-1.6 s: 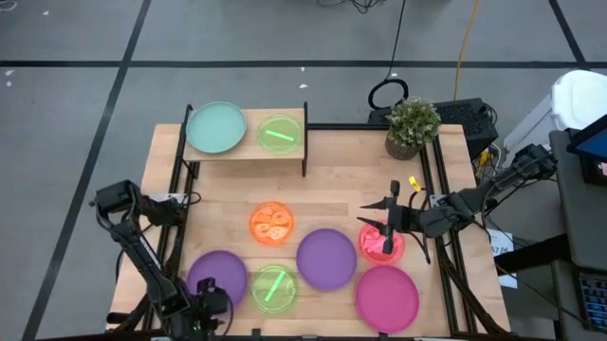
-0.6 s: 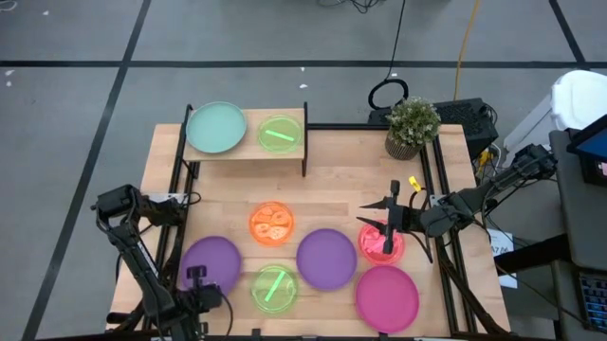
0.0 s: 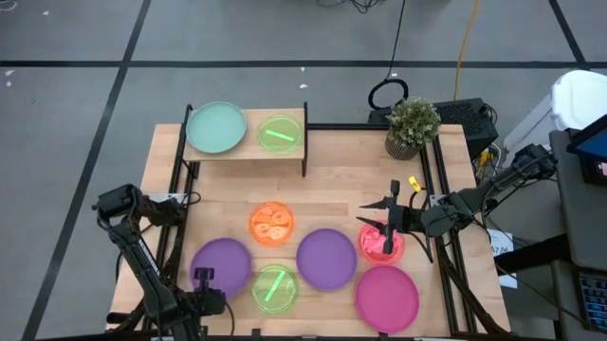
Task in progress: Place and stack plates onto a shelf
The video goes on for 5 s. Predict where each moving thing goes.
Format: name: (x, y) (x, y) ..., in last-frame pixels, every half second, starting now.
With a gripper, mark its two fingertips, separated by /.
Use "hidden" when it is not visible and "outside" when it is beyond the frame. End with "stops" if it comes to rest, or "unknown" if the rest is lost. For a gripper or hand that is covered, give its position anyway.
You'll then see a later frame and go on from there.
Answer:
purple plate: (221, 267) (233, 251) (245, 234) (252, 201) (252, 163) (244, 135) (231, 116) (223, 111) (219, 112) (218, 117) (218, 121)
robot's left gripper: (216, 298)/(216, 298) (221, 281)/(221, 281) (238, 265)/(238, 265) (245, 234)/(245, 234) (248, 195)/(248, 196) (242, 167)/(242, 168) (232, 149)/(232, 150) (223, 135)/(223, 136) (224, 140)/(224, 141) (223, 143)/(223, 143) (223, 145)/(223, 146)

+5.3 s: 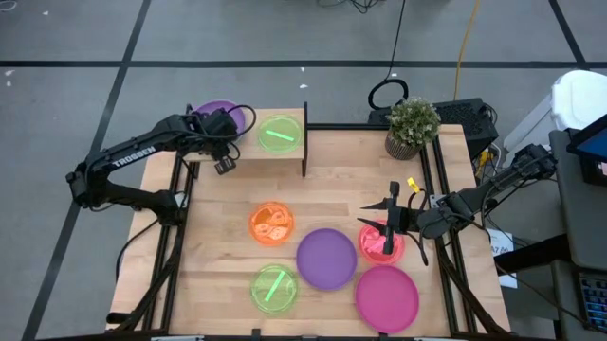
robot's left gripper: (222, 143)/(225, 148) (223, 144)/(227, 150) (228, 154)/(231, 160) (244, 176)/(247, 183) (254, 192)/(256, 200) (263, 208)/(265, 216) (261, 220)/(263, 229) stops
robot's right gripper: (358, 217)/(359, 208) (358, 217)/(359, 208) (356, 218)/(358, 209) (348, 229)/(349, 220) (347, 233)/(348, 224) (348, 233)/(349, 224) (356, 237)/(357, 229) (367, 248)/(368, 240) (393, 264)/(393, 257) (404, 259)/(400, 252) (401, 258)/(398, 252)

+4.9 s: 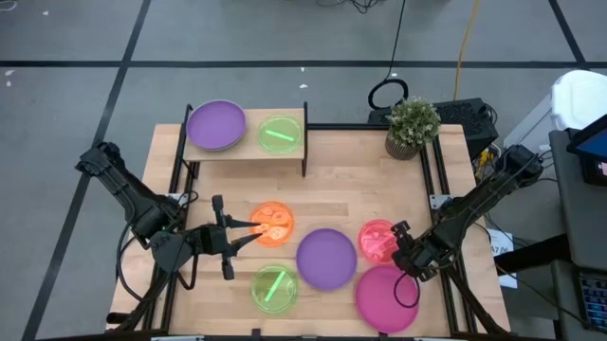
small translucent pink plate: (381, 242) (383, 236) (383, 230) (377, 229) (366, 217) (338, 193) (312, 153) (300, 134) (291, 127) (282, 127) (281, 128)
robot's left gripper: (261, 225)/(263, 234) (261, 225)/(263, 234) (261, 225)/(262, 233) (262, 223)/(263, 231) (261, 223)/(262, 231) (253, 214)/(254, 222) (250, 212)/(251, 220) (250, 212)/(251, 220) (252, 205)/(254, 213) stops
robot's right gripper: (403, 259)/(399, 252) (399, 255)/(397, 251) (394, 248)/(394, 248) (386, 246)/(386, 246) (377, 237)/(377, 237) (345, 215)/(345, 215) (318, 179)/(318, 179) (306, 153)/(306, 153) (292, 145)/(292, 145) (285, 146)/(285, 146) (283, 148)/(283, 148)

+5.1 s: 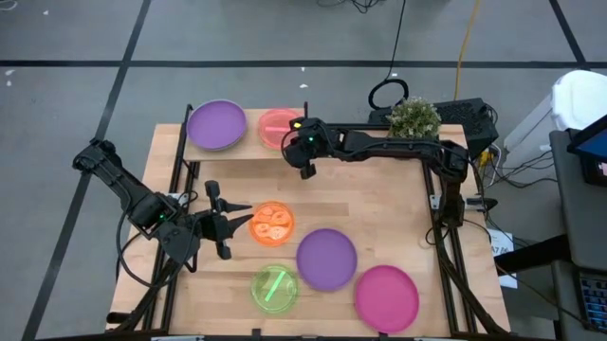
robot's left gripper: (252, 207)/(254, 215) (252, 207)/(254, 215) (252, 207)/(254, 215) (254, 214)/(255, 222) (268, 231)/(268, 239) (274, 242)/(274, 250) (282, 245)/(281, 252) (283, 246)/(283, 254) (283, 246)/(283, 254) (284, 265)/(281, 273) (297, 256)/(288, 270)
robot's right gripper: (283, 148)/(283, 148) (283, 148)/(282, 146) (278, 155)/(277, 148) (296, 186)/(296, 177) (331, 241)/(330, 232) (354, 270)/(352, 262) (351, 281)/(349, 274) (348, 276)/(346, 274) (346, 276)/(345, 276) stops

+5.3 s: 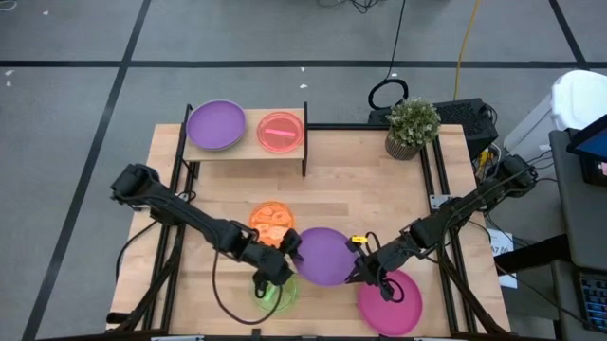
purple plate: (324, 256) (324, 256) (322, 259) (321, 246) (317, 238) (297, 206) (273, 163) (250, 124) (238, 122) (225, 119) (216, 117)
robot's left gripper: (301, 259)/(291, 271) (300, 262)/(295, 268) (296, 269)/(295, 270) (296, 260)/(295, 261) (294, 258)/(294, 259) (277, 232)/(277, 232) (258, 183)/(258, 184) (246, 153)/(246, 154) (233, 145)/(234, 146) (223, 141)/(223, 142) (218, 141)/(219, 143)
robot's right gripper: (345, 282)/(345, 282) (345, 281)/(345, 281) (345, 280)/(344, 279) (338, 278)/(334, 270) (332, 265)/(329, 252) (343, 261)/(340, 247) stops

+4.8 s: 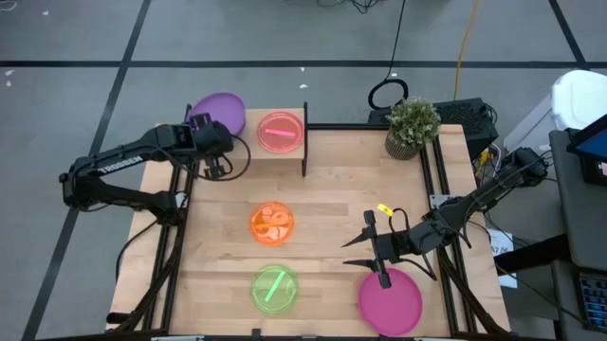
robot's left gripper: (219, 143)/(220, 144) (216, 140)/(216, 141) (214, 137)/(215, 140) (214, 134)/(218, 142) (215, 134)/(223, 147) (238, 154)/(245, 168) (248, 154)/(257, 169) (253, 169)/(261, 186) (259, 192)/(267, 210) (266, 217)/(269, 236) (265, 232)/(266, 252)
robot's right gripper: (343, 262)/(340, 248) (343, 262)/(340, 248) (343, 262)/(340, 248) (343, 262)/(340, 248) (343, 262)/(340, 248) (343, 262)/(340, 248) (343, 262)/(340, 248) (343, 261)/(340, 247) (342, 259)/(340, 245) (342, 257)/(341, 244) (350, 273)/(350, 259)

